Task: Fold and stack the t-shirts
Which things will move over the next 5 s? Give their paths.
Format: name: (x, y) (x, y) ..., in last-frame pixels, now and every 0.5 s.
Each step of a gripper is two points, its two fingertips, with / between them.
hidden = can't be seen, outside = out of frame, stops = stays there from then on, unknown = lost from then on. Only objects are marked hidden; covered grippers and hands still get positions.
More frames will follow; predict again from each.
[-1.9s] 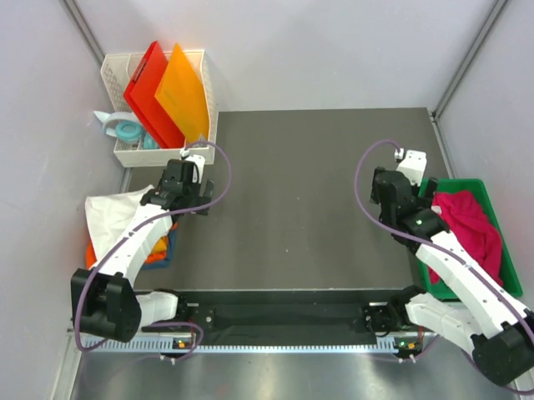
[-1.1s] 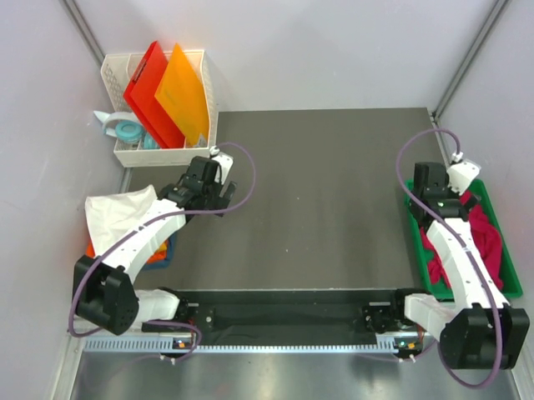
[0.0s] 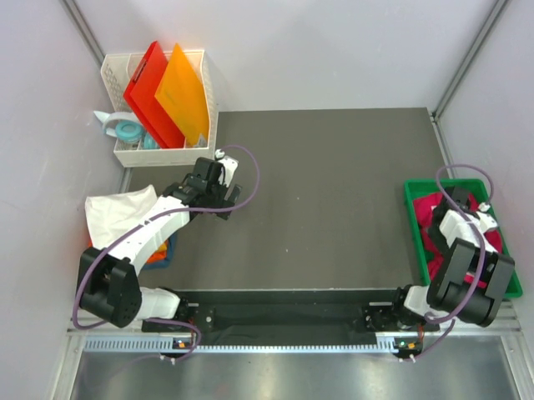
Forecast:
crimson t-shirt: (459, 236) (457, 234) (389, 201) (305, 195) (307, 205) (307, 206) (307, 206) (309, 206) (310, 206) (310, 205) (309, 200)
robot's left gripper: (202, 198)/(226, 210) (203, 199)/(226, 210) (203, 199)/(227, 210) (191, 193)/(217, 200) (188, 192)/(215, 198) (203, 189)/(227, 195) (229, 203)/(248, 212) (239, 212)/(239, 212) (237, 208)/(237, 208) stops
robot's right gripper: (438, 245)/(451, 262) (445, 225)/(445, 225) (345, 134)/(345, 134) (241, 133)/(241, 133) (253, 157)/(280, 153) (297, 188)/(324, 186) (305, 192)/(332, 192) (311, 197)/(338, 198) (322, 198)/(347, 201) (359, 217)/(378, 225) (362, 220)/(366, 221)

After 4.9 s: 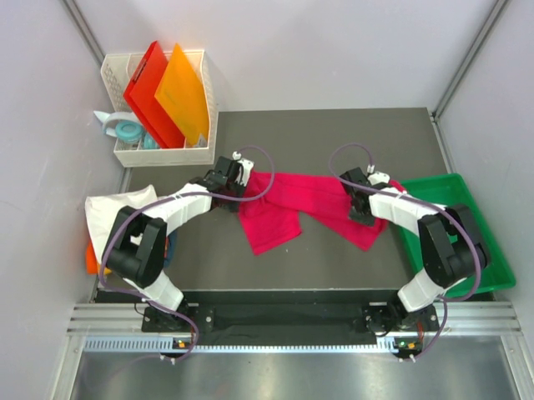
crimson t-shirt: (310, 205) (305, 157) (300, 140) (289, 170) (306, 198) (286, 203) stops
robot's left gripper: (235, 207)/(235, 207) (226, 194)/(226, 194) (173, 126)/(173, 126) (164, 147)/(164, 147) (160, 173)/(160, 173) (151, 172)/(179, 169) (167, 171)/(194, 174) (177, 186)/(203, 189) (176, 192)/(202, 195) stops
robot's right gripper: (361, 219)/(367, 222) (373, 198)/(373, 198) (434, 112)/(434, 112) (439, 155)/(439, 155) (424, 187)/(424, 187) (400, 172)/(430, 187) (355, 186)/(381, 192) (337, 215)/(352, 218) (328, 210)/(343, 212) (329, 208)/(342, 211) (339, 215)/(341, 215)

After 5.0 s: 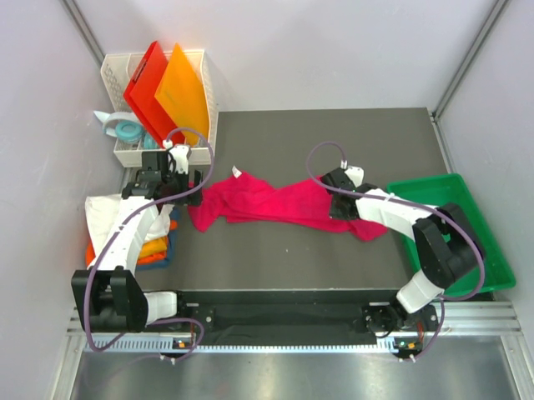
crimson t-shirt: (285, 203) (287, 203) (289, 202) (288, 203) (287, 204) (287, 204) (285, 204) (285, 204) (285, 204) (286, 204) (294, 195)
robot's left gripper: (176, 195)/(202, 198) (176, 197)/(202, 199) (190, 211)/(214, 216) (183, 217)/(203, 218) (177, 200)/(197, 198) (183, 199)/(200, 197) (186, 194)/(193, 193) (174, 189)/(192, 185) (178, 188)/(189, 185) (183, 186)/(183, 186) (169, 135)/(169, 135)
robot's right gripper: (340, 215)/(340, 215) (340, 186)/(340, 186) (344, 171)/(344, 171) (346, 178)/(346, 178) (346, 183)/(346, 183) (346, 187)/(346, 187) (345, 187)/(345, 187) (345, 191)/(345, 191) (346, 196)/(346, 196) (345, 195)/(345, 195) (366, 140)/(366, 140)

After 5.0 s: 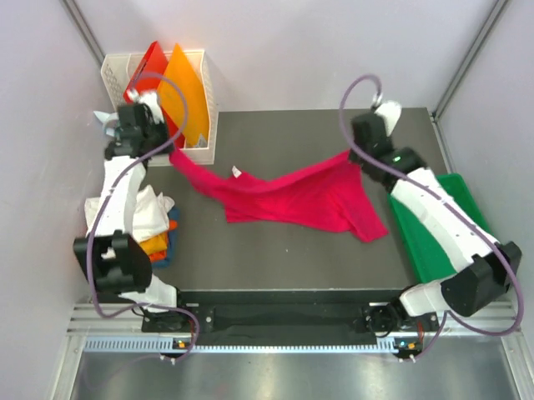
crimson t-shirt: (294, 196) (300, 178) (302, 170) (286, 201) (282, 195) (289, 177) (291, 187) (282, 210) (284, 206) (286, 202) (290, 196)
robot's left gripper: (172, 146)/(172, 146) (141, 101)/(141, 101) (100, 102)/(100, 102) (103, 108)/(103, 108) (138, 107)/(138, 107) (91, 76)/(91, 76) (64, 113)/(64, 113) (122, 100)/(122, 100) (167, 108)/(167, 108) (207, 101)/(207, 101) (222, 86)/(222, 86)
robot's right gripper: (361, 150)/(361, 150) (446, 91)/(446, 91) (511, 102)/(511, 102) (450, 133)/(450, 133) (418, 148)/(418, 148) (479, 124)/(479, 124) (510, 130)/(510, 130) (435, 134)/(435, 134) (397, 142)/(397, 142) (394, 140)/(394, 140) (397, 127)/(397, 127)

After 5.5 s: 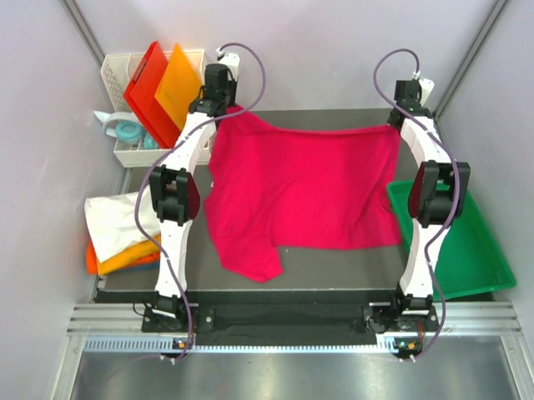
green plastic bin: (451, 236) (451, 236) (451, 236) (451, 236) (451, 236) (457, 237) (462, 238) stops
robot's left gripper: (227, 93)/(227, 93) (223, 97)/(223, 97) (218, 95)/(218, 95) (218, 98)/(218, 98) (223, 100)/(223, 100) (228, 112)/(228, 112) (227, 112)/(227, 112) (228, 113)/(228, 113) (228, 117)/(228, 117) stops
robot's right gripper: (401, 124)/(401, 124) (400, 128)/(400, 128) (402, 130)/(402, 130) (388, 124)/(409, 133) (381, 165)/(381, 165) (386, 200)/(386, 200) (405, 201)/(405, 201) (368, 151)/(384, 158) (360, 136)/(370, 139) (382, 134)/(393, 138) (381, 144)/(392, 148)

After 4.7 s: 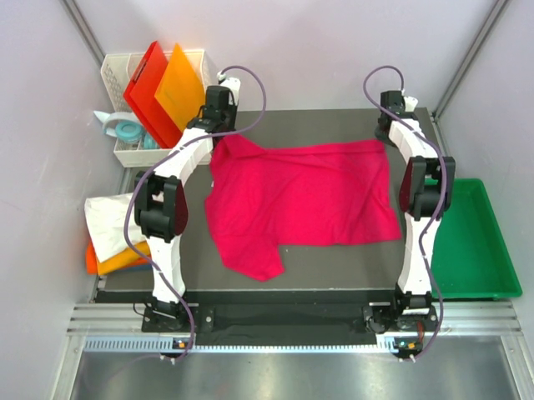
robot's right gripper: (382, 141)/(393, 145) (379, 147)/(390, 151) (383, 151)/(389, 153) (386, 151)/(386, 151) (389, 140)/(389, 140) (385, 125)/(393, 128) (382, 142)/(389, 145) (387, 142)/(394, 146) (385, 149)/(392, 152) stops

